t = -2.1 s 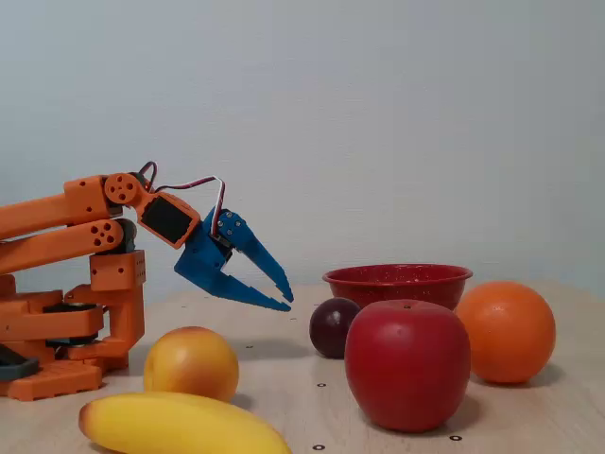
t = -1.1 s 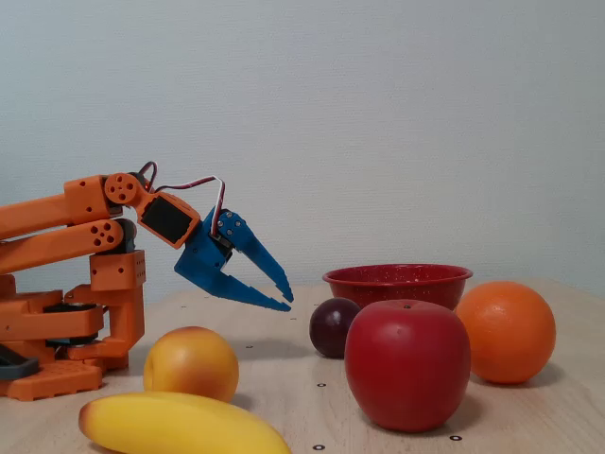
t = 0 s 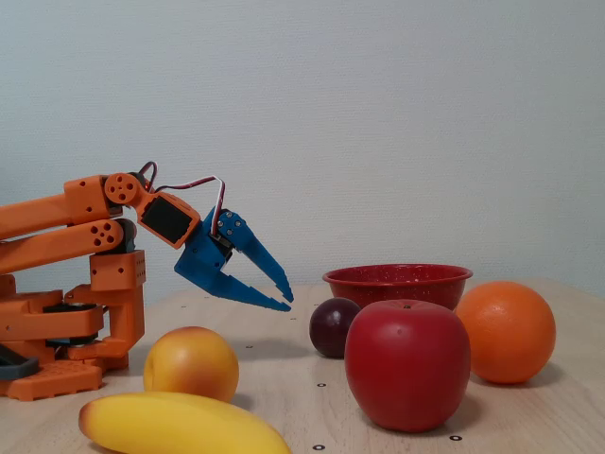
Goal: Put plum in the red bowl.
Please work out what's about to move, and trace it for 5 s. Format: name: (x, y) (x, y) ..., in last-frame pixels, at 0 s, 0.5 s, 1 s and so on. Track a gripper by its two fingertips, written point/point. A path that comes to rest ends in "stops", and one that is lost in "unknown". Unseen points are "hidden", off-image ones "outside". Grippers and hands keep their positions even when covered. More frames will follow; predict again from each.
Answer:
gripper: (278, 348)/(278, 348) (278, 348)/(278, 348) (260, 351)/(260, 351) (255, 307)/(255, 307) (275, 275)/(275, 275) (293, 282)/(309, 280) (302, 291)/(354, 292) (289, 295)/(364, 304) (284, 306)/(360, 321) (295, 324)/(370, 337) (304, 331)/(382, 341)

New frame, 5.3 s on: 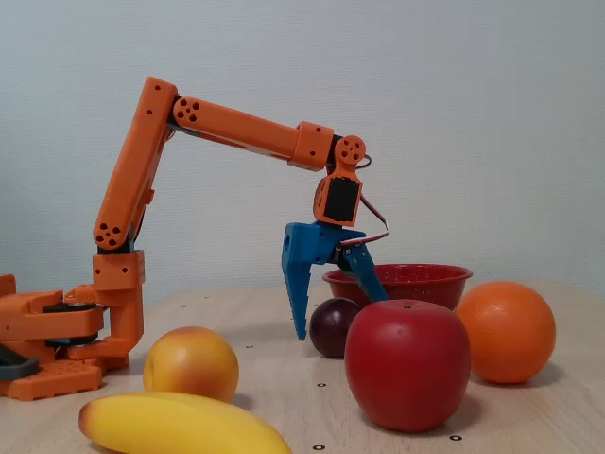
dark purple plum: (337, 328) (337, 328) (337, 328) (337, 328) (335, 328) (332, 315) (354, 251) (362, 213) (374, 216) (393, 252) (402, 281)
gripper: (302, 334)/(381, 345) (300, 340)/(378, 354) (300, 340)/(377, 354) (300, 340)/(377, 353) (299, 343)/(366, 354) (295, 340)/(352, 351) (311, 288)/(368, 294) (340, 230)/(387, 217) (363, 242)/(400, 222) (385, 282)/(413, 259) (379, 285)/(414, 255)

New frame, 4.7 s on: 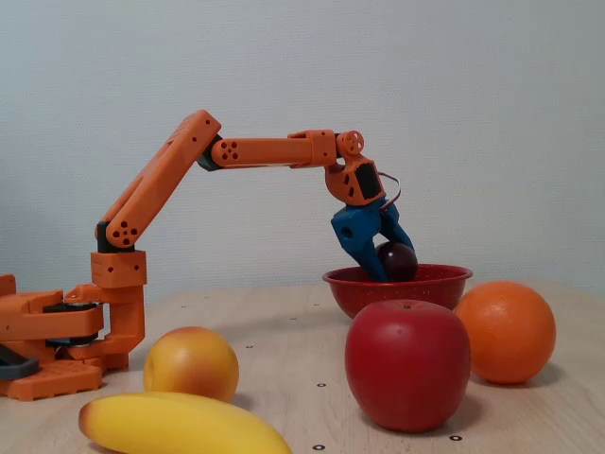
dark purple plum: (395, 264) (406, 292) (396, 291) (398, 292) (402, 293) stops
gripper: (385, 289)/(410, 266) (377, 285)/(414, 255) (370, 275)/(408, 247) (374, 224)/(381, 219) (355, 204)/(355, 204) (291, 213)/(291, 213) (241, 269)/(241, 269) (234, 312)/(234, 312) (271, 336)/(272, 336) (276, 354)/(276, 354) (276, 354)/(276, 353)

